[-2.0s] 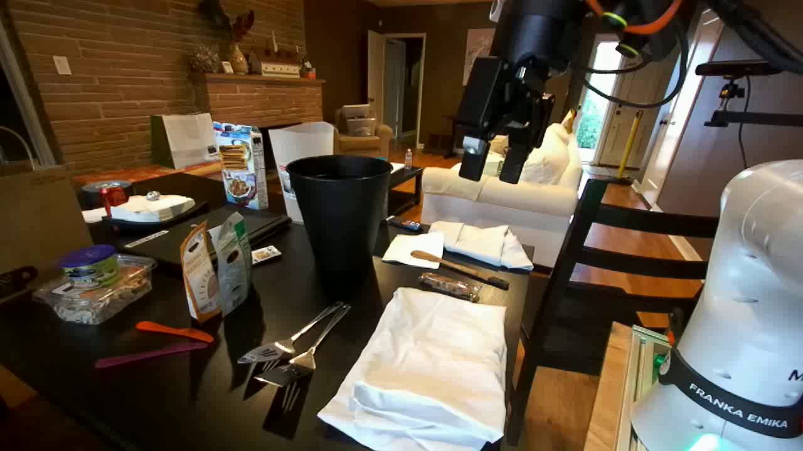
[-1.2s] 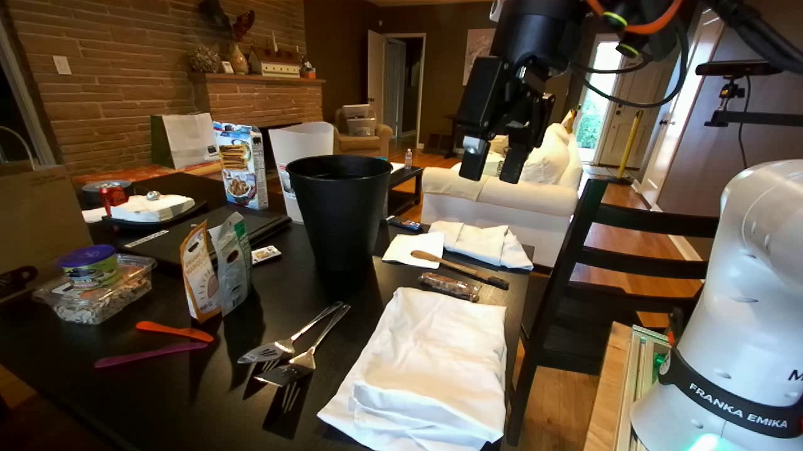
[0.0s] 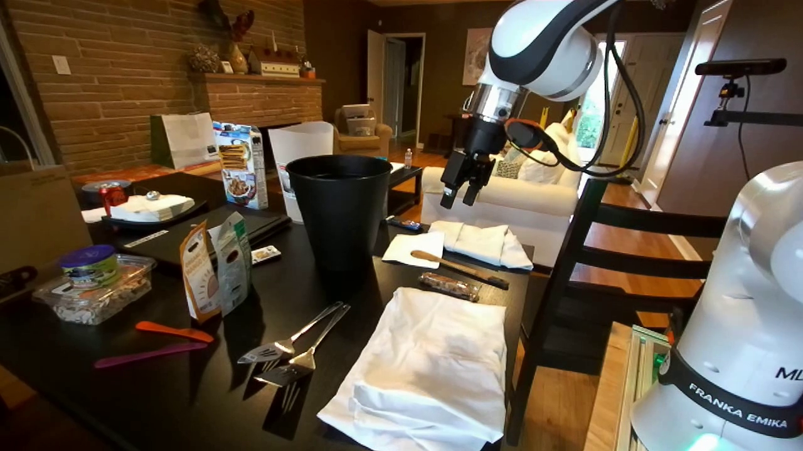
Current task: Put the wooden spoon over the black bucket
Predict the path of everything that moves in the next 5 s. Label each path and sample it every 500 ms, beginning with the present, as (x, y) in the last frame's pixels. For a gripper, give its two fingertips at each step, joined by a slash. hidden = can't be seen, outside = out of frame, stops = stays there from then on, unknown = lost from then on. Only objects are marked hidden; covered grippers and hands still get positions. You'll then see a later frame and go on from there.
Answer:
wooden spoon: (459, 268) (459, 268) (459, 268) (459, 268) (459, 268) (459, 268) (459, 268) (459, 268) (459, 269) (455, 266) (448, 235)
gripper: (467, 204)/(446, 207) (471, 207)/(452, 212) (470, 215)/(454, 222) (479, 232)/(465, 243) (479, 238)/(467, 251) (474, 246)/(461, 260) (473, 255)/(458, 268) (472, 263)/(462, 271) (470, 266)/(462, 273) (464, 264)/(461, 267) (456, 237)/(452, 240)

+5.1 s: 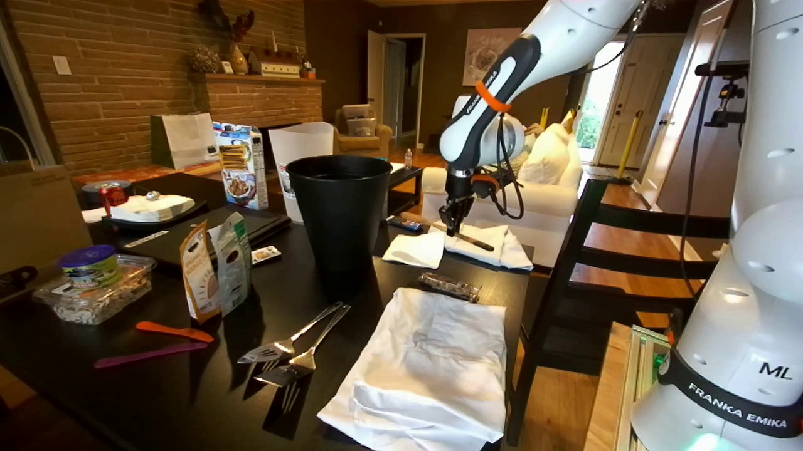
wooden spoon: (447, 231) (437, 182) (425, 158) (425, 158) (424, 158) (424, 158) (411, 155) (388, 146) (372, 145) (354, 154) (348, 156)
gripper: (455, 231)/(451, 234) (449, 184)/(444, 186) (434, 161)/(428, 161) (432, 163)/(426, 162) (432, 163)/(426, 162) (432, 163)/(426, 162) (419, 154)/(412, 154) (391, 145)/(384, 145) (379, 147)/(371, 147) (359, 156)/(351, 156) (349, 157)/(342, 156)

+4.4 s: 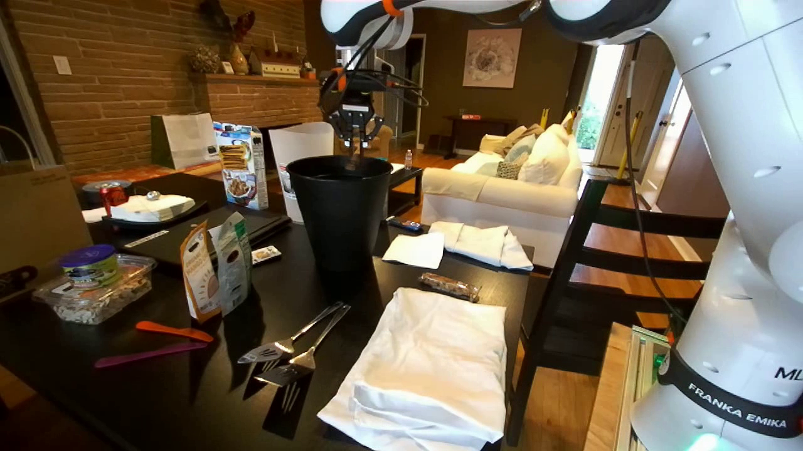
wooden spoon: (355, 154) (349, 155) (343, 157) (337, 158) stops
gripper: (362, 156)/(354, 155) (350, 156)/(343, 155) (345, 160)/(338, 159) (341, 160)/(334, 158) (340, 161)/(333, 159) (340, 164)/(333, 163) (341, 165)/(334, 164) (342, 166)/(335, 165) (346, 166)/(331, 164) (352, 156)/(321, 151) (354, 129)/(322, 123)

